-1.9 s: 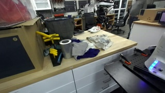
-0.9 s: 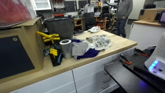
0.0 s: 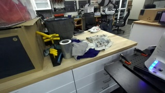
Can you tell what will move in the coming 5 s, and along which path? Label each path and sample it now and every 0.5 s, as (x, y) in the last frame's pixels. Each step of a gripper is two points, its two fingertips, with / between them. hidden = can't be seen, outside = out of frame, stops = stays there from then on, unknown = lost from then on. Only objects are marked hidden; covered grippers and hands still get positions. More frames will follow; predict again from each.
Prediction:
gripper: (107, 28)/(100, 28) (108, 30)/(101, 30) (109, 31)/(103, 31) (109, 35)/(103, 35) (108, 35)/(104, 36) (106, 36)/(105, 36) (106, 36)/(105, 36) (104, 32)/(104, 32) (103, 29)/(103, 29) (105, 27)/(104, 27) (104, 25)/(104, 25)

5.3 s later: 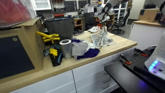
newspaper sheet: (102, 38) (102, 40) (102, 40) (102, 40) (102, 40) (102, 40) (102, 40) (105, 39) (107, 39) (109, 39) (110, 39)
gripper: (105, 24)/(104, 25) (103, 25)/(99, 27) (102, 30)/(97, 32) (108, 33)/(102, 36) (114, 36)/(109, 38) (116, 38)/(112, 41) (113, 41)/(111, 43) (111, 41)/(111, 41) (119, 38)/(119, 38) (128, 34)/(128, 34) (128, 32)/(126, 34)

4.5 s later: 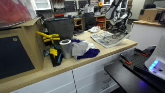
gripper: (127, 34)/(127, 34) (129, 32)/(127, 34) (120, 31)/(116, 34) (109, 35)/(106, 37) (104, 41)/(104, 41) (106, 43)/(106, 44) (106, 44)/(106, 44) (105, 45)/(105, 45) (104, 46)/(104, 46) (104, 47)/(104, 47) (105, 48)/(105, 48)

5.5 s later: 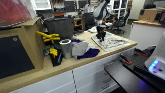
newspaper sheet: (110, 41) (110, 41) (110, 41) (110, 41) (110, 41) (109, 41) (108, 40) (105, 40) (100, 39) stops
gripper: (103, 41)/(101, 42) (98, 30)/(93, 31) (97, 31)/(91, 31) (96, 32)/(91, 32) (96, 35)/(91, 35) (95, 36)/(92, 36) (95, 36)/(95, 36) (90, 32)/(90, 32) (85, 28)/(85, 28) (90, 30)/(87, 29) (97, 33)/(91, 33)

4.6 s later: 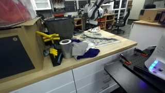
newspaper sheet: (100, 40) (100, 40) (100, 40) (100, 40) (100, 40) (100, 40) (100, 40) (104, 40) (107, 40) stops
gripper: (91, 30)/(88, 29) (99, 34)/(92, 34) (108, 35)/(102, 37) (114, 34)/(110, 37) (115, 38)/(111, 41) (113, 40)/(112, 41) (113, 40)/(113, 40) (121, 39)/(121, 39) (124, 36)/(123, 37) (118, 33)/(115, 36) (112, 36)/(109, 38)

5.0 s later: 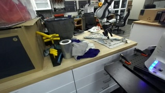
gripper: (112, 36)/(109, 38) (107, 42)/(106, 43) (106, 43)/(106, 43) (106, 44)/(106, 44) (107, 47)/(107, 47) (108, 48)/(107, 48) (104, 40)/(101, 41) (102, 31)/(97, 33) (102, 29)/(97, 31) (103, 26)/(98, 28) (104, 23)/(98, 25)

